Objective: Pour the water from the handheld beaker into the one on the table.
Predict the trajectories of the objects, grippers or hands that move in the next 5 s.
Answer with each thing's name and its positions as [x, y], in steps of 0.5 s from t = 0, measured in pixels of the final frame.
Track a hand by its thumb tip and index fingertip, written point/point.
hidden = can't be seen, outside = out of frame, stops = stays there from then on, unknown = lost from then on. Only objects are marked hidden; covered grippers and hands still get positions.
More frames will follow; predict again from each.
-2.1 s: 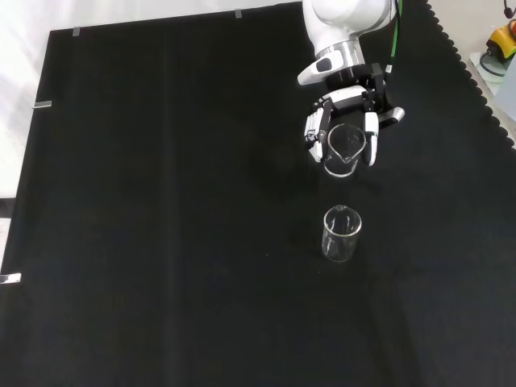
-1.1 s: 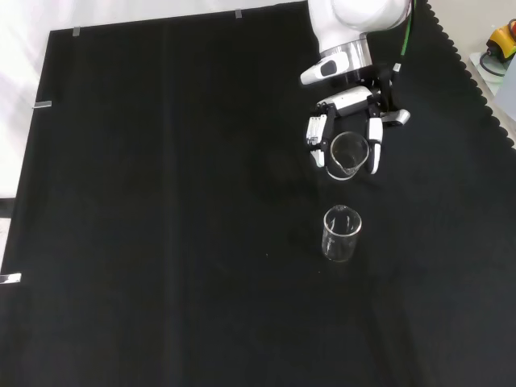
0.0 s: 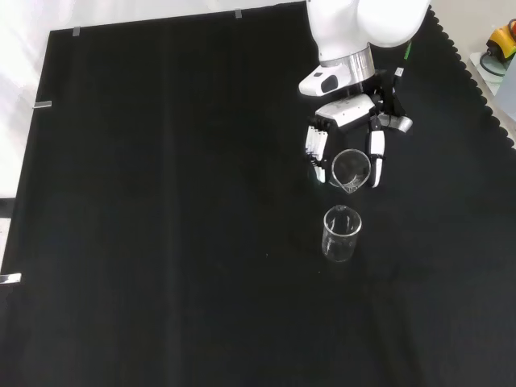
clear glass beaker: [349, 169] [347, 175] [347, 180] [347, 181] stops
white five-fingered robot hand: [373, 186]/[323, 182] [371, 192]/[321, 189] [370, 195]/[321, 193] [371, 195]/[321, 194] stops

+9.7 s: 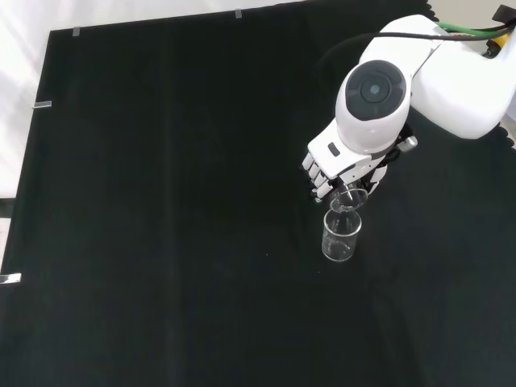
clear glass beaker: [346, 187] [344, 186] [345, 181] [345, 184] [345, 183] [344, 182] [344, 181] [345, 181] [345, 181] [345, 179] [344, 174]
white five-fingered robot hand: [368, 194]/[319, 202] [366, 194]/[318, 201] [367, 188]/[318, 197] [368, 190]/[319, 198] [367, 189]/[319, 197] [367, 188]/[319, 196] [367, 188]/[319, 196] [368, 188]/[319, 196] [368, 188]/[319, 197] [368, 185]/[319, 193] [367, 181]/[318, 186]

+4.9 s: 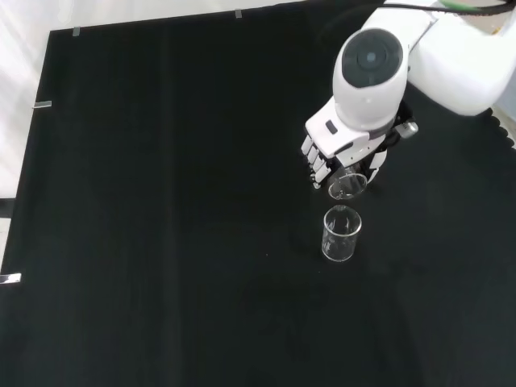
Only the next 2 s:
clear glass beaker: [344, 176] [344, 168] [345, 160] [344, 152] [343, 147]
white five-fingered robot hand: [367, 182]/[318, 188] [367, 178]/[318, 178] [366, 173]/[317, 170] [365, 167]/[316, 161] [364, 164]/[315, 155]

